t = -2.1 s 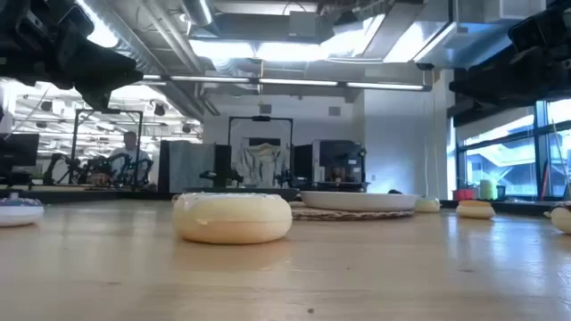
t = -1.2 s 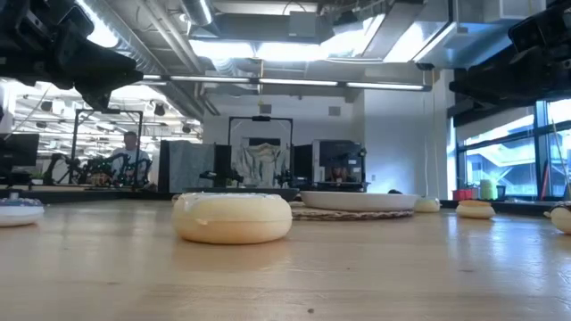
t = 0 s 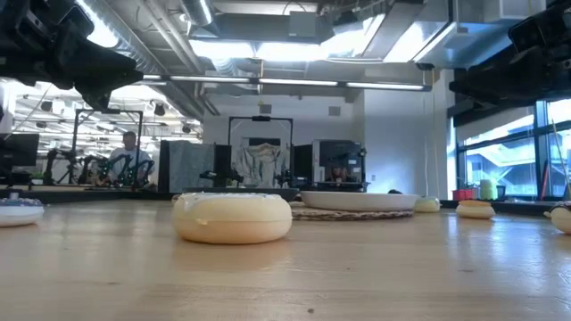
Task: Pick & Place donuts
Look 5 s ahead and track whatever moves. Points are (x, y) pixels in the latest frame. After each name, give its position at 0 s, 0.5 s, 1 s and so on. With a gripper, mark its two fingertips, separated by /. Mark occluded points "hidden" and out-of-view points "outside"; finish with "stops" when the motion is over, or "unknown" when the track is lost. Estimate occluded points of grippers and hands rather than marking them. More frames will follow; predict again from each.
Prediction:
robot's left gripper: (142, 77)/(136, 69) (142, 78)/(136, 68) (142, 77)/(136, 69) (142, 77)/(136, 69) (144, 79)/(139, 71) (148, 79)/(146, 70) stops
robot's right gripper: (463, 81)/(451, 87) (463, 81)/(451, 87) (463, 81)/(451, 87) (462, 79)/(451, 89) (455, 62)/(446, 73) (432, 83)/(435, 90) (421, 141)/(428, 142) (425, 175)/(434, 174) (425, 195)/(433, 193) (417, 197)/(433, 195) (417, 202)/(437, 199)

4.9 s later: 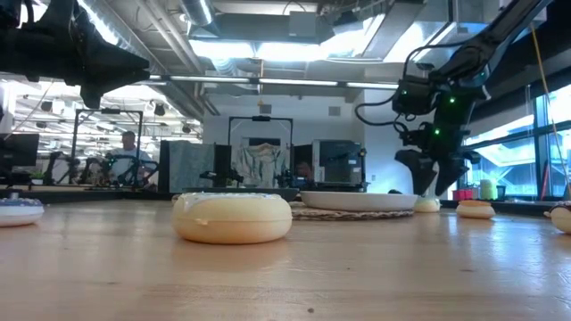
cream donut with pale green icing: (426, 204) (426, 204) (403, 195) (380, 186) (357, 177) (352, 192) (350, 193) stops
robot's left gripper: (150, 75)/(150, 67) (150, 75)/(150, 67) (150, 75)/(150, 67) (150, 75)/(150, 67) (150, 75)/(150, 67) (150, 75)/(150, 67) (150, 75)/(150, 67) (150, 74)/(149, 65) (161, 94)/(163, 89) (178, 145)/(181, 144) (183, 172)/(186, 172)
robot's right gripper: (416, 199)/(436, 196) (417, 204)/(430, 202) (419, 199)/(421, 198) (375, 164)/(377, 164) (359, 178)/(361, 178) (355, 193)/(357, 193) (351, 188)/(358, 187) (367, 148)/(375, 149) (399, 129)/(405, 134) (400, 145)/(408, 151) (397, 142)/(403, 147)

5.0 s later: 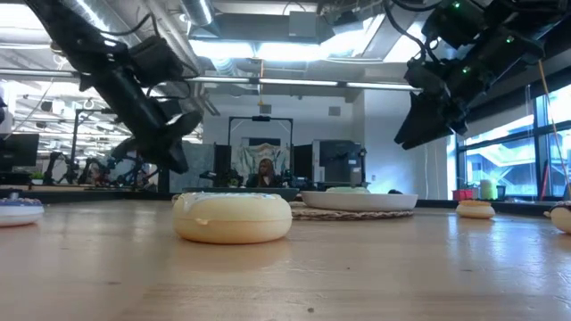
small donut with brown icing: (184, 199) (184, 199) (184, 199) (184, 199) (184, 199) (184, 199) (204, 180) (225, 160) (234, 160) (237, 173) (240, 185)
robot's left gripper: (183, 172)/(186, 172) (189, 173)/(192, 172) (185, 175)/(196, 171) (173, 181)/(185, 179) (168, 194)/(179, 192) (176, 204)/(184, 203) (186, 181)/(188, 180) (219, 154)/(221, 153) (247, 172)/(249, 171) (242, 185)/(243, 184) (238, 188)/(240, 187)

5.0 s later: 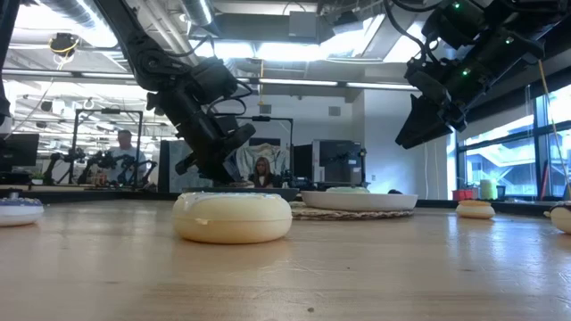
robot's left gripper: (238, 188)/(240, 187) (236, 188)/(240, 187) (234, 188)/(242, 186) (242, 166)/(249, 162) (202, 163)/(205, 158) (90, 178)/(87, 174) (36, 181)/(24, 178) (28, 200)/(15, 199) (27, 211)/(14, 212) (28, 215)/(14, 216) (22, 216)/(14, 216)

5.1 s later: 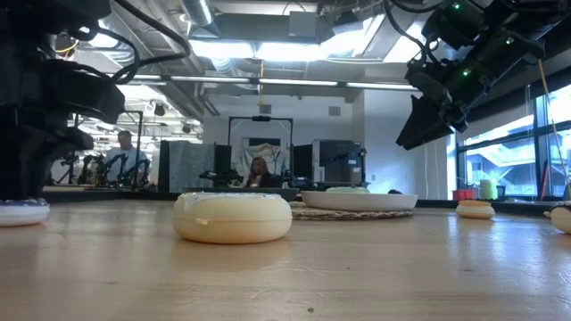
white donut with blue icing: (20, 212) (96, 199) (173, 185) (234, 175) hidden hidden hidden (244, 181) stops
robot's left gripper: (23, 216)/(17, 216) (167, 149)/(166, 148) (228, 142)/(229, 142) (230, 182)/(231, 182) (233, 199)/(235, 199) (234, 199)/(236, 199) (232, 199)/(238, 199) (234, 189)/(242, 189) stops
robot's right gripper: (398, 144)/(405, 148) (398, 143)/(404, 147) (398, 143)/(404, 147) (398, 143)/(404, 147) (398, 143)/(405, 148) (398, 144)/(405, 148) (398, 144)/(405, 148) (398, 144)/(405, 148) (370, 125)/(376, 131) (310, 137)/(316, 141) (267, 169)/(275, 169)

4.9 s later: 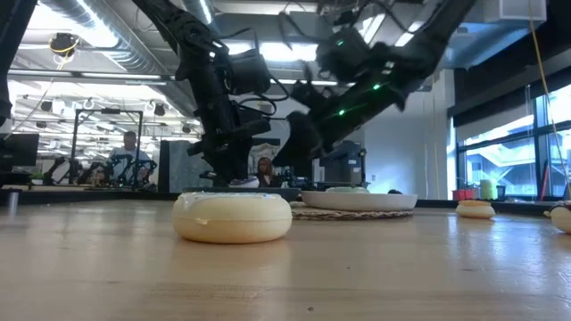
robot's left gripper: (235, 187)/(242, 186) (235, 186)/(243, 185) (235, 186)/(243, 185) (235, 186)/(243, 185) (233, 187)/(240, 186) (231, 173)/(238, 172) (234, 143)/(239, 142) (246, 87)/(241, 76) (257, 127)/(251, 117) (252, 185)/(239, 182) (247, 201)/(236, 202)
robot's right gripper: (273, 164)/(280, 165) (255, 169)/(263, 168) (249, 163)/(257, 163) (251, 174)/(259, 174) (249, 185)/(257, 184) (261, 172)/(269, 172) (355, 140)/(356, 146) (414, 127)/(415, 134) (409, 142)/(413, 145) (412, 151)/(415, 153) (411, 150)/(414, 152)

